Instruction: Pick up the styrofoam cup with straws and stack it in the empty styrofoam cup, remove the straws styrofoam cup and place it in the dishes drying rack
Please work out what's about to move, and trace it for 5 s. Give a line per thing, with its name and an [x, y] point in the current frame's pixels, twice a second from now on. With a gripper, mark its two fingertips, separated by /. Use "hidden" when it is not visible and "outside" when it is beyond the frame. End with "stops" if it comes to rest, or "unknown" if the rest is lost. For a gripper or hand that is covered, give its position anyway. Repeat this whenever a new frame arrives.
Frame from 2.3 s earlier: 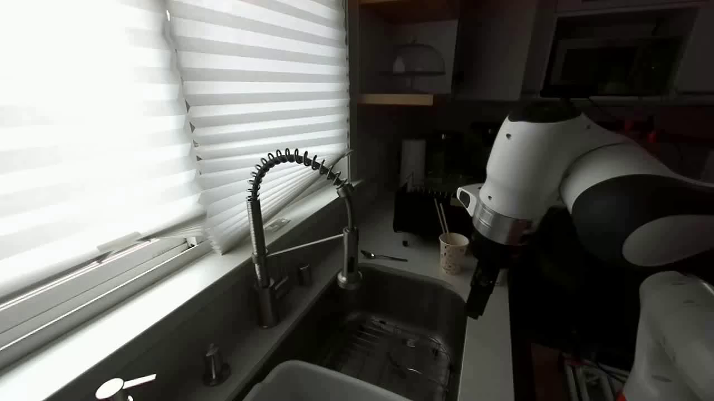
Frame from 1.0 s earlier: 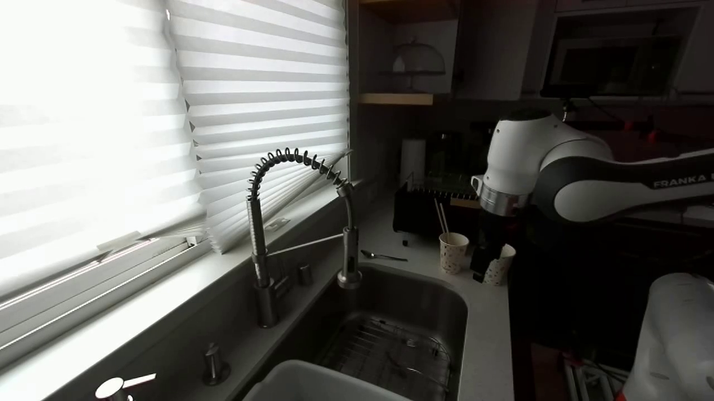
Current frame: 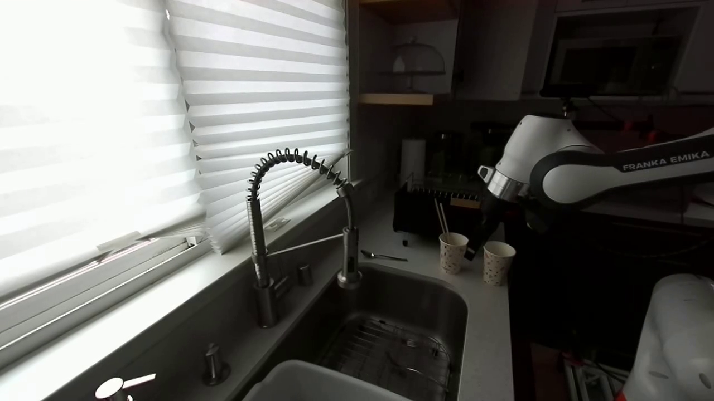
gripper: [479, 244]/[467, 259] [480, 245]/[471, 261] [483, 248]/[475, 263] [481, 236]/[469, 249] [473, 233]/[461, 246] [467, 235]/[455, 248] [460, 239]/[449, 251] [453, 244]/[446, 252] [451, 249]/[449, 251] [448, 247]/[448, 247] [443, 242]/[442, 243]

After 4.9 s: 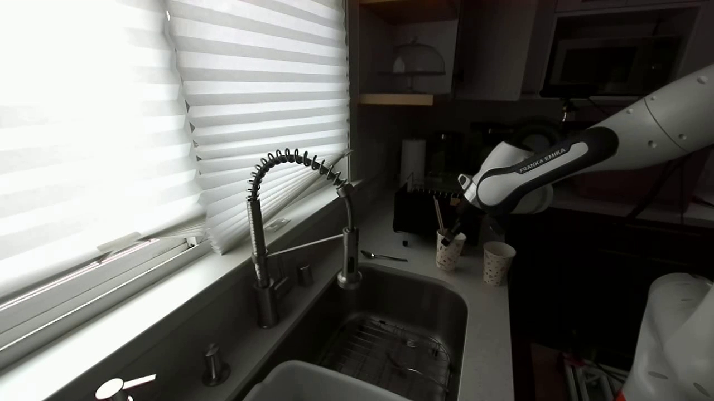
patterned white cup: [450, 251] [449, 237] [464, 219] [493, 214] [515, 219] [516, 226] [510, 225] [504, 228] [499, 236] [497, 242] [495, 250]
thin tan straw: [442, 232] [441, 218] [455, 199] [484, 192] [505, 196] [508, 204] [502, 203] [497, 206] [493, 214] [490, 221] [487, 229]
thin tan straw: [444, 234] [443, 220] [457, 202] [486, 195] [507, 199] [510, 206] [505, 205] [499, 208] [495, 216] [492, 224] [489, 232]
gripper: [444, 245]/[444, 245] [444, 235]/[444, 235] [459, 216]/[459, 216] [489, 207]/[489, 207] [509, 213]/[509, 214] [509, 219]/[508, 219] [503, 218]/[503, 219] [497, 219]/[497, 220] [492, 227]/[491, 228] [491, 235]/[490, 235] [488, 242]/[487, 243]

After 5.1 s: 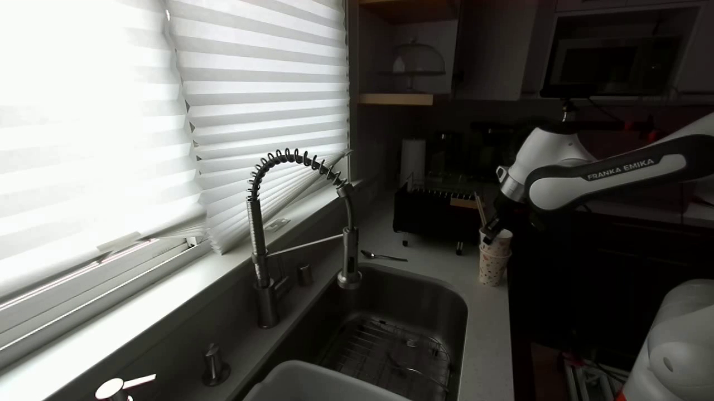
patterned white cup: [494, 251] [483, 250] [474, 250] [468, 251] stops
patterned white cup: [493, 263] [483, 259] [473, 257] stops
thin tan straw: [486, 231] [475, 230] [465, 229] [461, 232] stops
thin tan straw: [489, 233] [477, 233] [467, 232] [463, 234] stops
gripper: [486, 243]/[486, 243] [475, 243]/[474, 244] [467, 244]/[466, 244] [462, 245]/[461, 246] [465, 239]/[457, 248] [475, 221]/[459, 236] [484, 210]/[464, 222] [478, 211]/[456, 221] [466, 218]/[447, 225] [454, 222]/[447, 225] [450, 222]/[448, 222]

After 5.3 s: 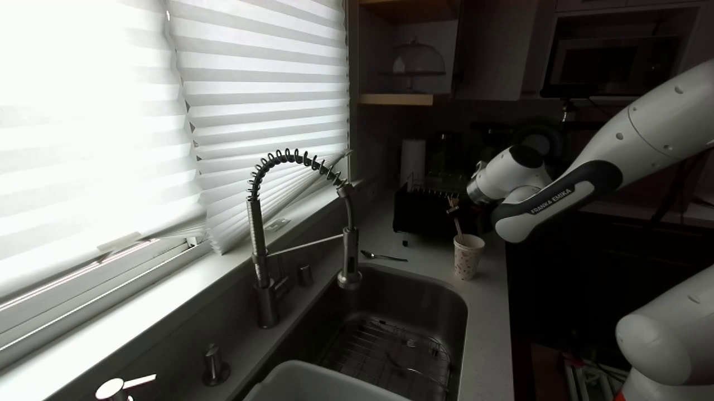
thin tan straw: [460, 234] [466, 220] [471, 206] [476, 190] [478, 168] [472, 139] [456, 146] [444, 159] [446, 167] [444, 178] [439, 190]
thin tan straw: [461, 235] [467, 221] [473, 207] [478, 191] [480, 170] [474, 140] [458, 148] [446, 160] [448, 168] [448, 183] [447, 201]
gripper: [449, 219]/[448, 220] [451, 207]/[450, 207] [462, 193]/[460, 193] [466, 184]/[465, 184] [470, 165]/[469, 165] [471, 122]/[470, 121] [455, 133]/[454, 133] [444, 145]/[443, 145] [445, 153]/[444, 153] [444, 161]/[443, 161] [447, 163]/[436, 163]

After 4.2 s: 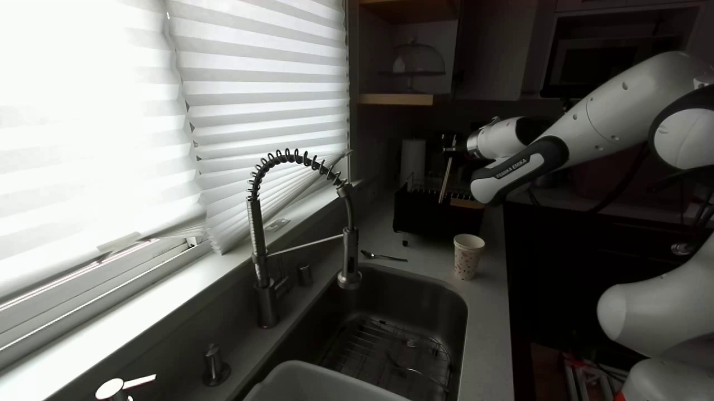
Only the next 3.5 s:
thin tan straw: [446, 170] [442, 183] [435, 193] [426, 198] stops
thin tan straw: [448, 172] [448, 190] [447, 204] stops
gripper: [445, 157]/[444, 157] [444, 163]/[441, 163] [450, 160]/[433, 160] [453, 153]/[430, 153] [447, 156]/[424, 156] [466, 155]/[441, 155] [492, 148]/[465, 150] [501, 142]/[473, 146]

